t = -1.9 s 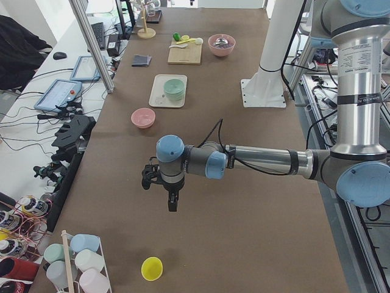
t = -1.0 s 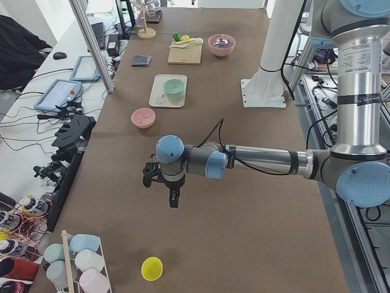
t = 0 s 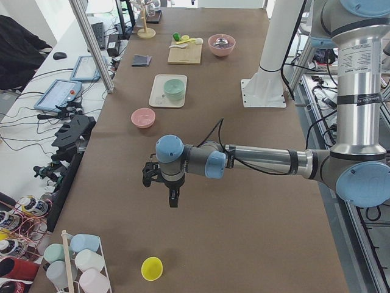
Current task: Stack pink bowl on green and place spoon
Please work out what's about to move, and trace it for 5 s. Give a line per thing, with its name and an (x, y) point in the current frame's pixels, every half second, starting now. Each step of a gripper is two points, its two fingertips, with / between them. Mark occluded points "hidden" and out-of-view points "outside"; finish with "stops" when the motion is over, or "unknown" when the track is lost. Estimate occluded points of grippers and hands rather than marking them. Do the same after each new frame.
robot's left gripper: (175, 203)/(178, 183) (175, 203)/(177, 183) (174, 203)/(177, 183) (174, 203)/(176, 182) (174, 203)/(176, 182) (173, 202)/(176, 182) (173, 202)/(176, 182) (173, 202)/(176, 181) (173, 202)/(176, 181) (161, 189)/(165, 169) (144, 148)/(150, 132)

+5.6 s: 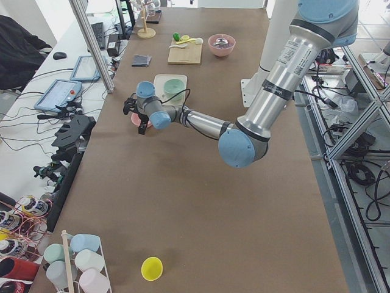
small pink bowl: (143, 118) (143, 118) (143, 118) (143, 117) (140, 115) (136, 110) (132, 101) (132, 98) (133, 95) stops
robot's left gripper: (143, 133)/(148, 120) (145, 130)/(148, 119) (144, 130)/(146, 121) (144, 129)/(145, 123) (144, 126)/(144, 126) (136, 119)/(136, 119) (134, 111)/(134, 110) (135, 105)/(135, 104) stops
robot's right gripper: (192, 5)/(193, 1) (192, 6)/(193, 2) (192, 7)/(193, 3) (186, 13)/(187, 8) (181, 20)/(184, 16) (178, 29)/(181, 24) (175, 41)/(177, 36) (176, 47)/(178, 41) (177, 49)/(178, 44) stops

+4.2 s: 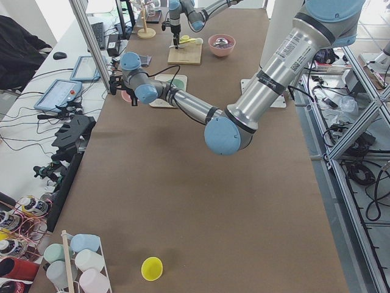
small pink bowl: (133, 94) (133, 94) (133, 93) (133, 93) (150, 84) (162, 79) (166, 81) (171, 82) (174, 84) stops
white spoon: (179, 46) (177, 45) (176, 44) (174, 43) (170, 42) (167, 41) (166, 40) (166, 39) (166, 38) (166, 41) (167, 50)
robot's left gripper: (135, 104)/(135, 103) (135, 104)/(135, 104) (135, 104)/(135, 104) (137, 100)/(137, 99) (154, 88)/(154, 88) (169, 87)/(169, 86) (174, 89)/(174, 89) (175, 92)/(175, 91) (175, 92)/(174, 91) (172, 96)/(171, 86) (162, 95)/(160, 81)
robot's right gripper: (177, 49)/(178, 45) (177, 49)/(178, 46) (176, 48)/(177, 47) (171, 45)/(172, 43) (167, 44)/(167, 43) (165, 42)/(165, 42) (165, 41)/(165, 40) (165, 41)/(165, 40) (165, 40)/(165, 40) (165, 41)/(166, 40) (166, 44)/(166, 43)

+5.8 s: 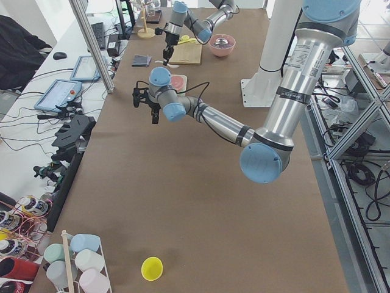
white spoon: (168, 64) (167, 70) (166, 76) (166, 80) (167, 84) stops
robot's left gripper: (154, 121)/(154, 105) (153, 134)/(154, 118) (153, 136)/(154, 120) (151, 142)/(152, 126) (151, 168)/(153, 150) (157, 186)/(160, 168) (163, 206)/(163, 186) (170, 214)/(170, 192) (171, 200)/(170, 178) (171, 199)/(171, 179) (174, 201)/(176, 180)
robot's right gripper: (165, 65)/(166, 64) (163, 77)/(164, 76) (163, 75)/(167, 73) (162, 49)/(165, 45) (170, 25)/(170, 18) (187, 13)/(187, 8) (196, 8)/(196, 4) stops

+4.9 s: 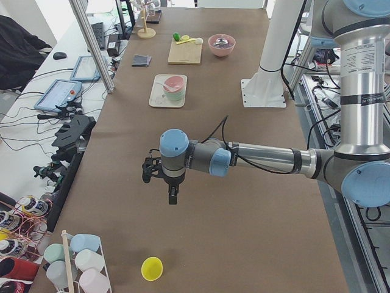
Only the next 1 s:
robot's left gripper: (173, 201)/(175, 180) (179, 204)/(180, 183) (183, 208)/(183, 187)

